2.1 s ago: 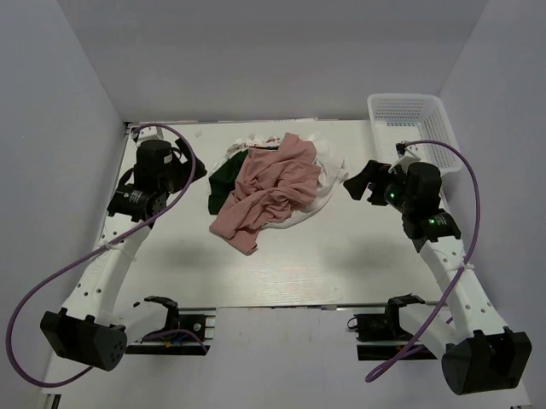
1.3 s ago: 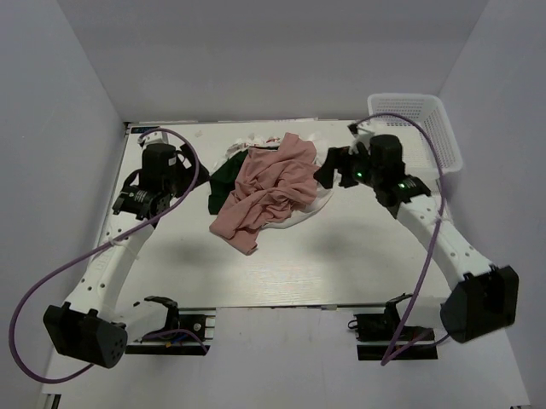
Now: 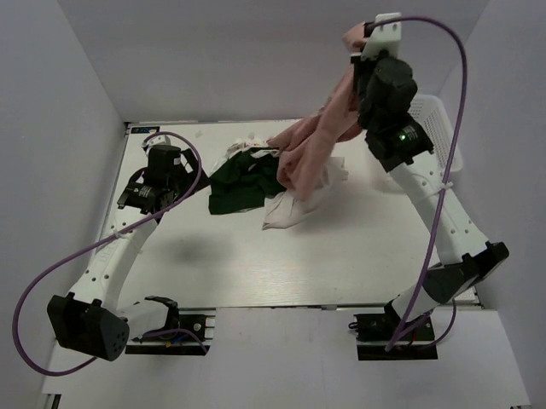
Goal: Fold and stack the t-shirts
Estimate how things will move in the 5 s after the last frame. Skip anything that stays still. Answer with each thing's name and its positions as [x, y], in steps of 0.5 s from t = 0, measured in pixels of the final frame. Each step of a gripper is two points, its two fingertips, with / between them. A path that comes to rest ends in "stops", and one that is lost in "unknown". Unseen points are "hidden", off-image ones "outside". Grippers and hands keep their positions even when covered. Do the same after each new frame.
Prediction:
pink t-shirt: [322, 128] [401, 117] [471, 104] [422, 119] [410, 141] stops
green and white t-shirt: [277, 181] [277, 181] [277, 181] [277, 181] [277, 181] [277, 181] [279, 181] [294, 144] [313, 94] [401, 60] [444, 73]
robot's left gripper: [180, 193]/[206, 179] [183, 194]/[209, 180] [187, 189]/[213, 176] [189, 187]/[215, 174] [187, 188]/[213, 175] [173, 197]/[199, 182] [169, 206]/[196, 190] [169, 207]/[195, 191] [174, 207]/[200, 191] [180, 205]/[206, 190] [186, 200]/[212, 186]
robot's right gripper: [373, 54]/[374, 54] outside outside [445, 79]/[446, 79] [400, 114]/[427, 116] [270, 135]/[291, 117] [243, 185]/[256, 174] [248, 123]/[250, 122] outside outside [461, 18]/[464, 19]

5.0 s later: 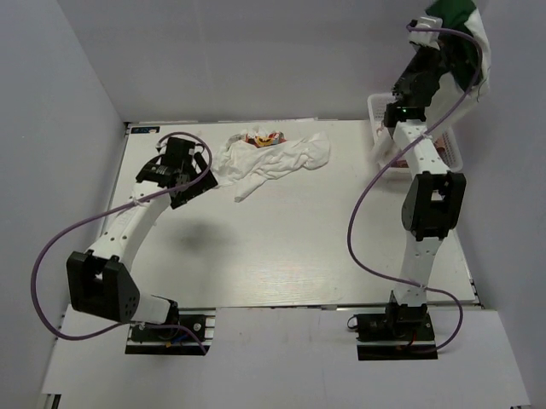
green and white t-shirt: [444, 77] [419, 135] stops
white t-shirt with colourful print: [267, 158] [267, 158] [267, 158] [267, 158] [265, 143] [263, 121] [254, 161] [265, 215] stops
robot's left gripper: [187, 200]/[212, 186] [199, 188]/[223, 176] [197, 179]/[222, 169] [206, 171]/[225, 165] [218, 165]/[218, 165] [184, 114]/[184, 114] [125, 111]/[125, 111] [190, 185]/[213, 176] [189, 198]/[213, 185] [196, 230]/[218, 215] [201, 231]/[223, 216]
robot's right gripper: [462, 25]/[465, 26] [414, 116]/[419, 117] [374, 86]/[405, 86] [305, 152]/[327, 148] [303, 155]/[303, 155] [350, 93]/[350, 93] [397, 84]/[397, 84] [324, 188]/[350, 189] [290, 197]/[312, 188] [253, 223]/[262, 214] [264, 209]/[264, 209]

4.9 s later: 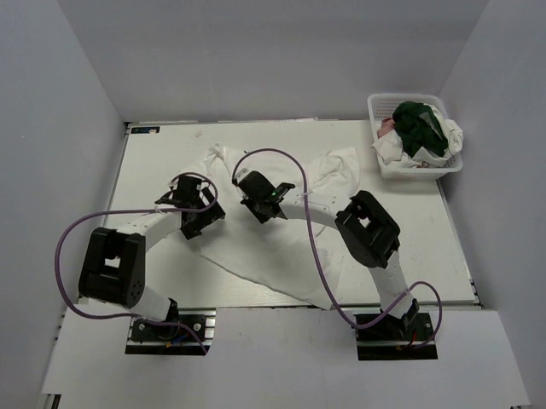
white t-shirt with colourful print: [268, 221] [270, 205] [269, 209] [268, 209] [261, 201] [261, 196] [260, 192] [261, 192] [264, 196] [264, 200] [261, 208]
robot's left gripper: [201, 232]/[223, 217] [200, 230]/[222, 216] [194, 229]/[218, 216] [202, 204]/[225, 193] [202, 152]/[222, 141] [202, 149]/[222, 140] [185, 180]/[209, 167] [193, 286]/[217, 270] [194, 265]/[218, 250] [195, 217]/[219, 204] [202, 207]/[225, 196]
robot's right gripper: [263, 213]/[263, 213] [299, 92]/[299, 92] [290, 125]/[315, 119] [312, 187]/[333, 184] [302, 235]/[326, 230] [328, 266]/[355, 265] [340, 212]/[367, 220] [359, 232]/[369, 236] [357, 259]/[357, 259] [354, 219]/[379, 230] [322, 172]/[345, 178]

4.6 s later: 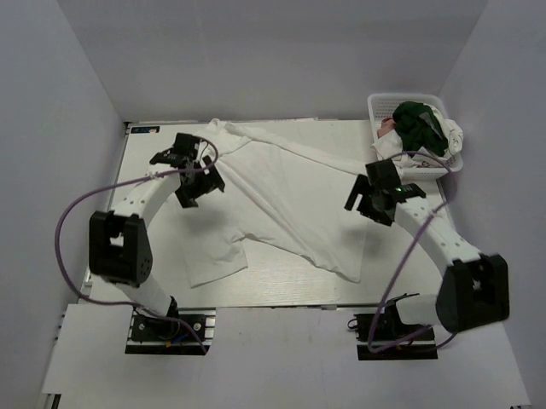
white t-shirt with colourful print: [264, 200] [261, 209] [258, 214] stops
robot's left gripper: [198, 205]/[222, 191] [201, 211]/[224, 200] [195, 232]/[219, 220] [193, 238]/[217, 226] [194, 164]/[217, 151] [188, 170]/[212, 165] [193, 171]/[203, 169] [198, 169]/[198, 169] [195, 135]/[195, 135] [198, 138]/[217, 141] [208, 139]/[208, 139]
robot's right gripper: [349, 209]/[374, 219] [320, 170]/[342, 175] [313, 154]/[334, 159] [315, 114]/[336, 119] [304, 148]/[327, 148] [310, 197]/[332, 196] [311, 199]/[333, 198] [314, 201]/[336, 200] stops

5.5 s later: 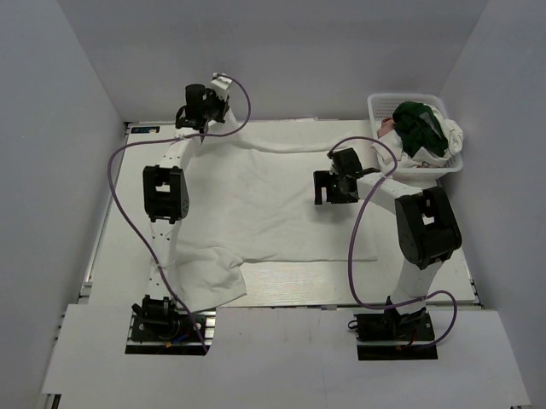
white t-shirt with colourful print: [257, 210] [257, 210] [257, 210] [257, 208] [263, 187] stops
robot's left gripper: [229, 107]/[229, 107] [240, 96]/[261, 106] [185, 125]/[211, 115] [185, 165]/[207, 158] [190, 151]/[212, 145] [188, 138]/[211, 131] [194, 244]/[218, 229] [199, 310]/[219, 292] [201, 302]/[218, 287] [201, 278]/[218, 266] [204, 293]/[220, 281]
robot's right gripper: [316, 203]/[339, 201] [315, 203]/[338, 201] [329, 190]/[353, 192] [331, 172]/[354, 175] [329, 146]/[349, 150] [325, 139]/[348, 138] [347, 172]/[373, 175] [348, 180]/[373, 186] [344, 196]/[369, 202] [344, 198]/[369, 205] [348, 204]/[373, 211]

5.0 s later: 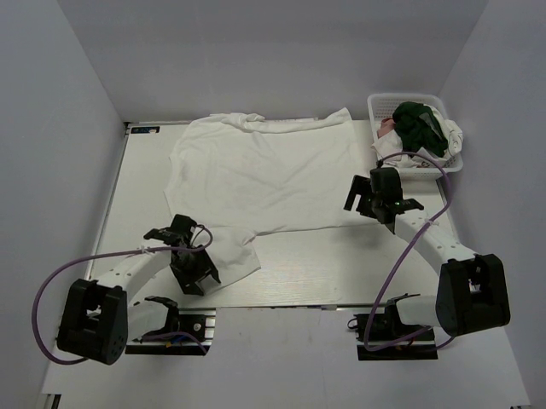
white t-shirt with colourful print: [263, 185] [262, 186] [261, 189] [262, 193] [265, 182] [267, 172] [268, 169] [269, 169] [269, 177] [269, 191] [264, 223]
robot's left gripper: [203, 293]/[220, 281] [213, 281]/[213, 281] [212, 289]/[212, 289] [214, 284]/[214, 284] [220, 194]/[220, 194] [207, 154]/[207, 154] [205, 146]/[207, 145] [194, 146]/[215, 138] [186, 177]/[208, 165] [188, 225]/[206, 207] [163, 231]/[182, 207]
robot's right gripper: [348, 203]/[373, 210] [363, 218]/[388, 228] [366, 214]/[375, 219] [370, 240]/[370, 240] [360, 201]/[360, 201] [359, 174]/[359, 174] [365, 180]/[367, 181] [346, 167]/[369, 175] [325, 181]/[348, 186] [325, 220]/[349, 223] [265, 230]/[286, 219]

